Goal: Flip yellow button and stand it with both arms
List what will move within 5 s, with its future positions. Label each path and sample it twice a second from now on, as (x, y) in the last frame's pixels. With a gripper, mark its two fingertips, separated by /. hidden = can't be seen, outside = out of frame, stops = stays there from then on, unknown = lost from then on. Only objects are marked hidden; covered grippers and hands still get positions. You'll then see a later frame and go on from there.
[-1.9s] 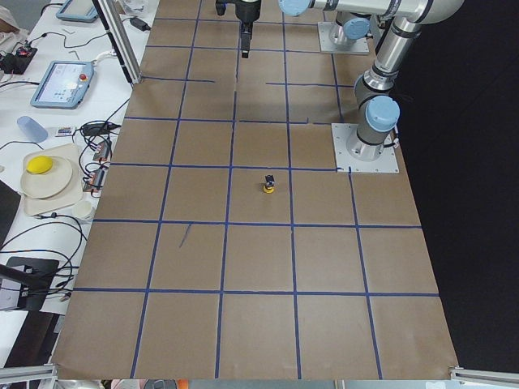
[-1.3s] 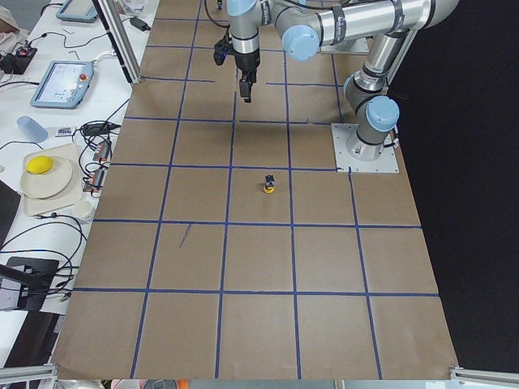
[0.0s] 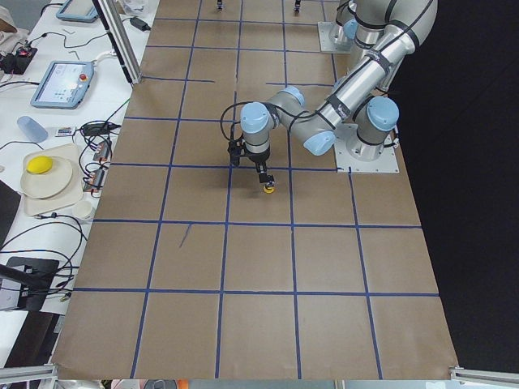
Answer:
yellow and black push button: (269, 184) (269, 184) (266, 180) (260, 171) (255, 163) hidden hidden hidden hidden hidden hidden
black gripper: (267, 186)/(263, 177) (268, 188)/(266, 180) (266, 184)/(265, 176) (260, 175)/(260, 169) (255, 165)/(255, 161) (251, 129)/(251, 125) (250, 79)/(250, 76) (252, 28)/(252, 31) (254, 13)/(254, 17) stops

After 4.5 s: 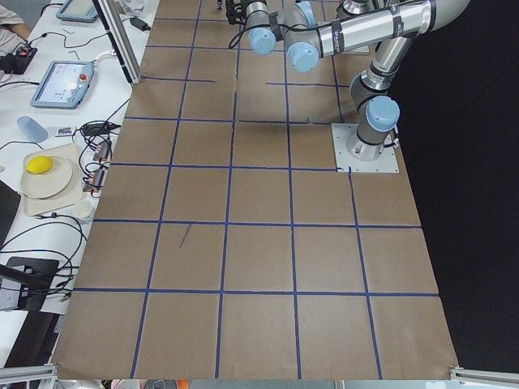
black gripper: (255, 11)/(255, 15) (255, 11)/(255, 15) (255, 11)/(255, 15) (255, 10)/(255, 15) (256, 9)/(256, 17) (256, 9)/(256, 18) (256, 10)/(256, 19) (256, 21)/(256, 26) (257, 39)/(257, 38) (258, 57)/(259, 49) (252, 59)/(252, 51)

